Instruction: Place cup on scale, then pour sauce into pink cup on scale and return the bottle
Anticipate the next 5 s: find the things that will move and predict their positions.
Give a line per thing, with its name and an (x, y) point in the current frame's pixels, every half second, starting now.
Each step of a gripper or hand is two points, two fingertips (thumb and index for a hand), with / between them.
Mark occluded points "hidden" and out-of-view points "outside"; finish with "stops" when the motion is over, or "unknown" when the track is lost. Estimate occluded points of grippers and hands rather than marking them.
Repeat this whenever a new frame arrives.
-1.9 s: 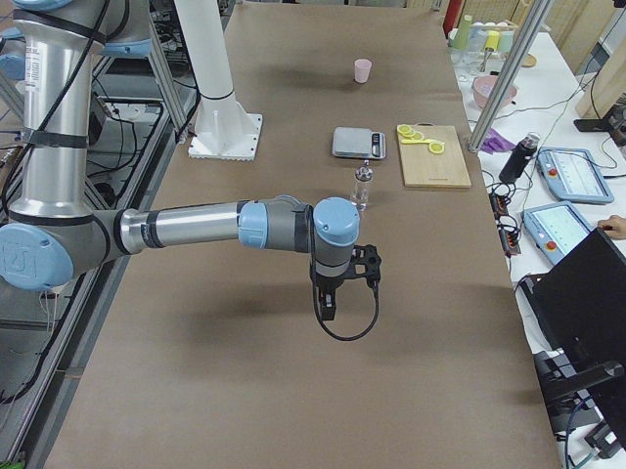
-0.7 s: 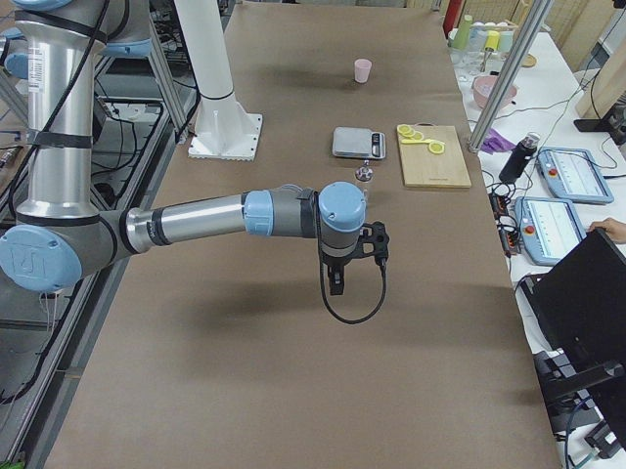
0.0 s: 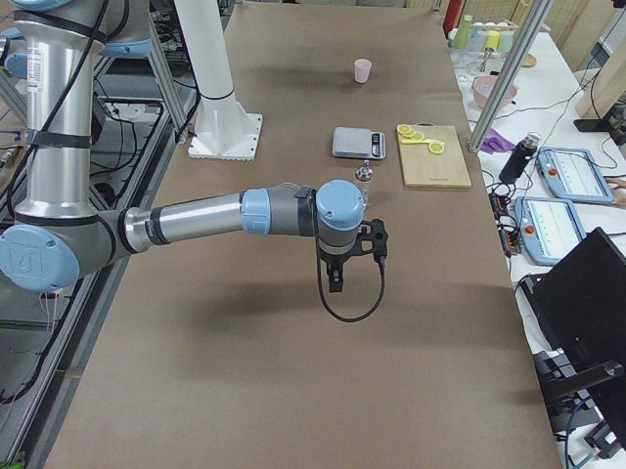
blue teach pendant: (574, 175) (567, 174) (560, 173) (557, 172) stops
human hand: (612, 191)/(605, 179) (603, 195)/(597, 178) (594, 198)/(590, 177) outside outside outside outside outside outside outside outside
robot's left gripper: outside/(345, 0) outside outside outside/(346, 0) outside/(346, 2) outside/(360, 2) (364, 22)/(367, 29) (365, 53)/(367, 60) (362, 62)/(365, 69) (361, 64)/(362, 68) (356, 65)/(357, 66)
robot's right gripper: (332, 250)/(334, 284) (329, 251)/(331, 286) (327, 252)/(329, 286) (329, 255)/(330, 290) (330, 256)/(332, 290) (326, 262)/(327, 296) (325, 263)/(326, 297) (326, 262)/(328, 296) stops

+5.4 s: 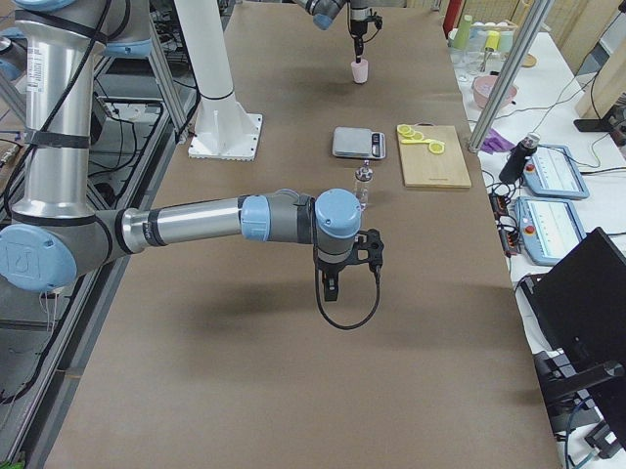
pink cup: (360, 71) (364, 69) (365, 74) (365, 84) (361, 99) (358, 114) (355, 125) stops
robot's left gripper: (356, 66)/(357, 66) (357, 63)/(357, 64) (365, 64)/(365, 64) (360, 78)/(360, 78) (358, 93)/(359, 93) (353, 110)/(353, 110) (351, 120)/(351, 120) (351, 123)/(352, 123) (348, 111)/(357, 121) (350, 91)/(359, 101) (355, 77)/(363, 86)
robot's right gripper: (327, 259)/(329, 293) (328, 257)/(330, 291) (348, 232)/(357, 264) (371, 189)/(386, 214) (362, 192)/(375, 216) (351, 191)/(363, 214) (349, 187)/(361, 209) (348, 180)/(360, 202) (348, 177)/(360, 199) (338, 168)/(349, 188) (327, 168)/(337, 186)

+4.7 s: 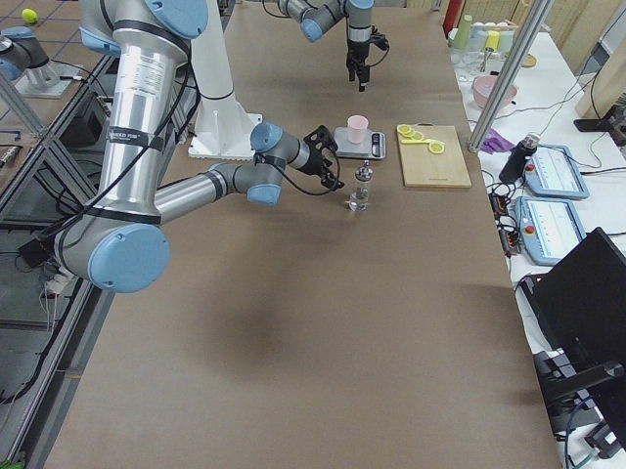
clear glass sauce bottle: (361, 189) (361, 189) (361, 189) (361, 189) (361, 189) (361, 189) (361, 189) (362, 189) (365, 188) (375, 172) (381, 157)
robot's left gripper: (352, 85)/(361, 94) (355, 74)/(362, 83) (356, 70)/(363, 79) (357, 70)/(364, 80) (362, 64)/(366, 74) (371, 47)/(372, 58) (372, 42)/(373, 54) stops
robot's right gripper: (332, 167)/(343, 186) (327, 172)/(337, 190) (336, 179)/(347, 196) (342, 176)/(353, 192) (348, 180)/(359, 195) (355, 180)/(366, 195) (360, 178)/(371, 194) (362, 182)/(373, 196) (364, 191)/(372, 203) (377, 177)/(385, 190) (384, 151)/(393, 161)

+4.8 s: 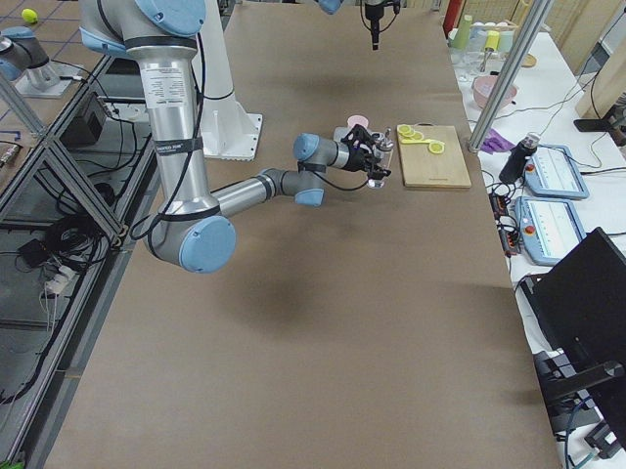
clear glass sauce bottle: (380, 162) (381, 150) (381, 138) (374, 137) (370, 141) (368, 148) (366, 149) (364, 149) (363, 149) (365, 147) (367, 144)
robot's right gripper: (381, 162)/(390, 174) (386, 145)/(395, 152) (383, 147)/(393, 149) (377, 147)/(386, 146) (372, 149)/(381, 144) (372, 156)/(381, 148) (371, 161)/(379, 151) (368, 159)/(375, 149) (367, 157)/(374, 145) (370, 157)/(377, 144) (374, 156)/(382, 142)

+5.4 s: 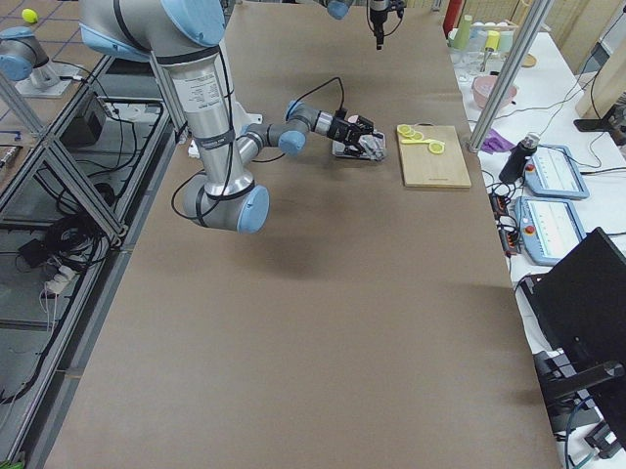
clear glass sauce bottle: (369, 143) (369, 142) (370, 141) (371, 141) (373, 143) (375, 147) (377, 156) (378, 165) (377, 172) (375, 179) (374, 185)
robot's right gripper: (375, 154)/(383, 140) (377, 153)/(384, 137) (377, 150)/(384, 136) (376, 149)/(384, 138) (379, 153)/(387, 145) (379, 152)/(386, 152) (379, 160)/(385, 165) (383, 169)/(388, 180) (382, 178)/(386, 189) (379, 184)/(383, 195) (377, 185)/(381, 197)

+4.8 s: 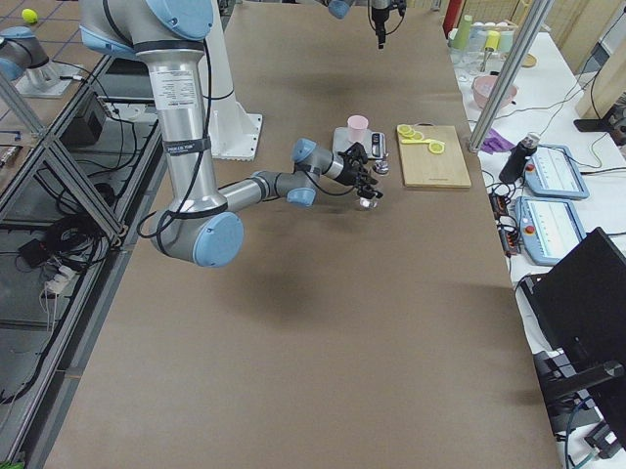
robot's left gripper: (376, 38)/(378, 51) (376, 38)/(378, 51) (376, 39)/(378, 51) (376, 39)/(379, 51) (376, 38)/(379, 50) (381, 27)/(383, 39) outside/(382, 12) outside outside stops
robot's right gripper: (378, 185)/(382, 197) (376, 187)/(380, 199) (373, 184)/(378, 200) (355, 187)/(361, 204) (337, 178)/(344, 196) (337, 165)/(346, 186) (353, 222)/(365, 247) (357, 306)/(373, 336) (367, 299)/(377, 333) (360, 292)/(363, 326) (353, 291)/(351, 325)

